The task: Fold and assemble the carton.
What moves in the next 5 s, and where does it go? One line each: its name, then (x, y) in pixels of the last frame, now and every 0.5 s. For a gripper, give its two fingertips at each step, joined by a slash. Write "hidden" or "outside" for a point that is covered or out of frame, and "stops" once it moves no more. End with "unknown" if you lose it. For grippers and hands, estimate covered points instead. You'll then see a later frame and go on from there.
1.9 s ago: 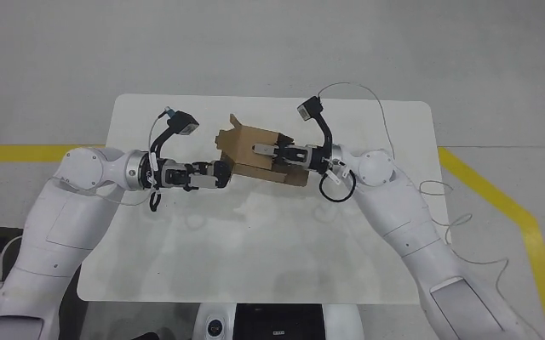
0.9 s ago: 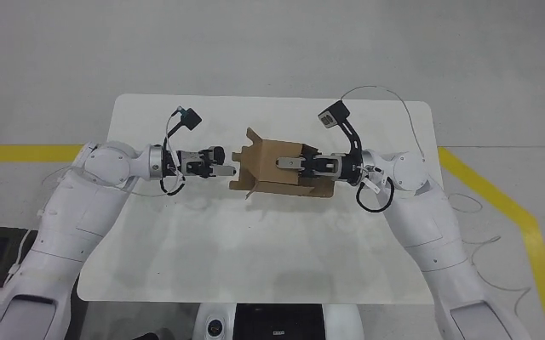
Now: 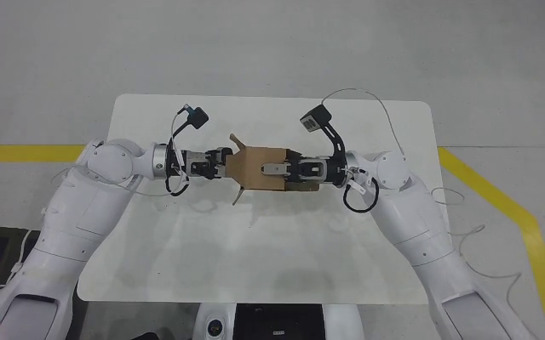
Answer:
brown cardboard carton: (268, 169) (266, 166) (270, 152) (268, 149) (262, 156) (258, 158) (256, 161) (261, 168) stops
robot's left gripper: (232, 159)/(239, 173) (232, 157)/(239, 171) (226, 158)/(234, 171) (229, 164)/(235, 182) (226, 156)/(233, 170) (225, 154)/(232, 167) (228, 156)/(233, 171) (221, 151)/(229, 163) (212, 142)/(224, 149) (214, 140)/(223, 148) (221, 150)/(228, 162)
robot's right gripper: (262, 169)/(262, 169) (258, 169)/(258, 169) (265, 151)/(265, 151) (264, 146)/(264, 146) (256, 155)/(256, 155) (252, 158)/(252, 158) (248, 160)/(248, 160) (254, 168)/(254, 168) (249, 185)/(249, 186) (254, 168)/(254, 168) (252, 163)/(252, 164)

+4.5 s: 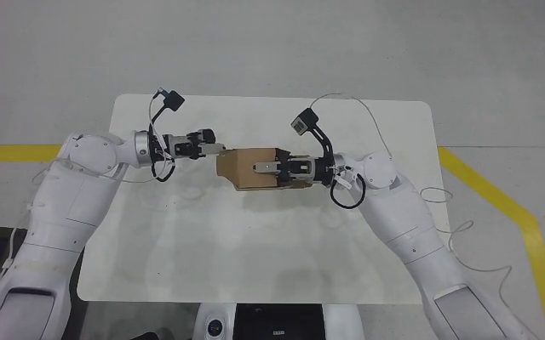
brown cardboard carton: (261, 168) (259, 165) (254, 169) (256, 169) (265, 165) (272, 163) (268, 164) (267, 162) (264, 162) stops
robot's left gripper: (214, 140)/(223, 148) (221, 150)/(228, 162) (222, 151)/(229, 164) (222, 152)/(229, 165) (218, 147)/(225, 158) (215, 137)/(222, 153) (213, 133)/(231, 154) (208, 136)/(226, 156) (209, 137)/(226, 155) (215, 140)/(230, 158) (218, 146)/(231, 162)
robot's right gripper: (254, 168)/(254, 168) (252, 163)/(252, 164) (247, 169)/(247, 169) (245, 169)/(245, 169) (253, 160)/(253, 160) (264, 161)/(264, 161) (261, 163)/(261, 163) (258, 160)/(258, 160) (252, 159)/(252, 159) (244, 160)/(244, 160) (244, 158)/(244, 158)

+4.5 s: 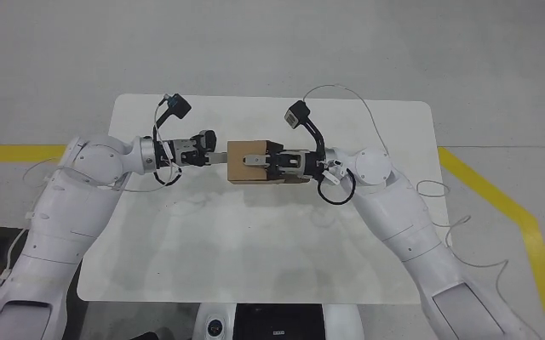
brown cardboard carton: (261, 162) (260, 161) (260, 160) (263, 165) (267, 178) (267, 183) stops
robot's left gripper: (215, 140)/(230, 158) (218, 146)/(231, 162) (226, 150)/(236, 158) (216, 141)/(228, 150) (198, 113)/(212, 144) (215, 130)/(231, 182) (221, 146)/(228, 203) (236, 156)/(237, 212) (243, 153)/(244, 207) (251, 152)/(252, 205) (255, 154)/(253, 206)
robot's right gripper: (244, 160)/(244, 160) (244, 158)/(244, 158) (244, 157)/(244, 157) (249, 160)/(249, 160) (252, 174)/(252, 174) (253, 178)/(257, 185) (258, 173)/(266, 187) (279, 180)/(289, 187) (279, 185)/(282, 186) (288, 206)/(289, 206) (286, 203)/(286, 203)

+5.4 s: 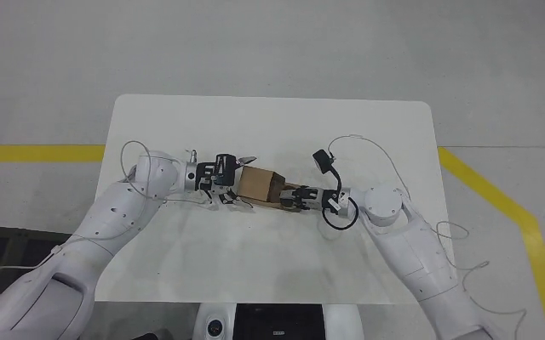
robot's right gripper: (279, 195)/(279, 195) (279, 192)/(279, 192) (279, 198)/(279, 198) (281, 208)/(281, 208) (275, 202)/(275, 202) (267, 191)/(267, 191) (262, 190)/(262, 190) (274, 192)/(274, 192) (287, 182)/(287, 182) (278, 187)/(278, 187) (269, 190)/(269, 191)

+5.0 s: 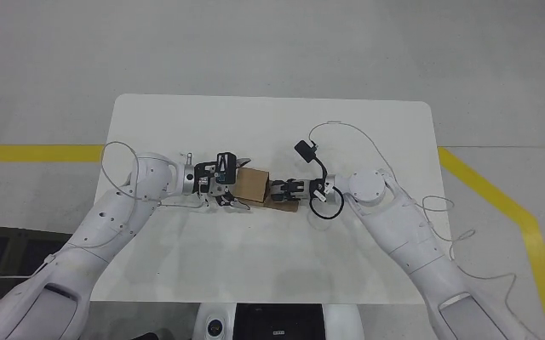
brown cardboard carton: (261, 189) (261, 189) (259, 188) (259, 188) (261, 188) (261, 189) (261, 189) (260, 188) (255, 188) (252, 188) (250, 189)
robot's right gripper: (269, 190)/(269, 191) (259, 190)/(259, 190) (254, 189)/(255, 189) (260, 187)/(260, 187) (286, 190)/(287, 190) (300, 200)/(302, 201) (295, 195)/(301, 198) (285, 191)/(290, 194) (273, 188)/(278, 192) (262, 185)/(268, 190) (260, 183)/(265, 188)

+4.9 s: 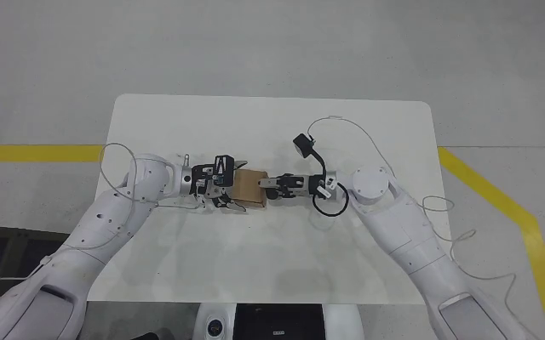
robot's right gripper: (259, 182)/(266, 188) (261, 184)/(265, 189) (263, 187)/(268, 192) (267, 188)/(271, 192) (267, 190)/(272, 194) (265, 190)/(270, 194) (262, 187)/(268, 191) (264, 188)/(270, 192) (272, 191)/(272, 191) (268, 193)/(268, 193) (265, 192)/(265, 192)

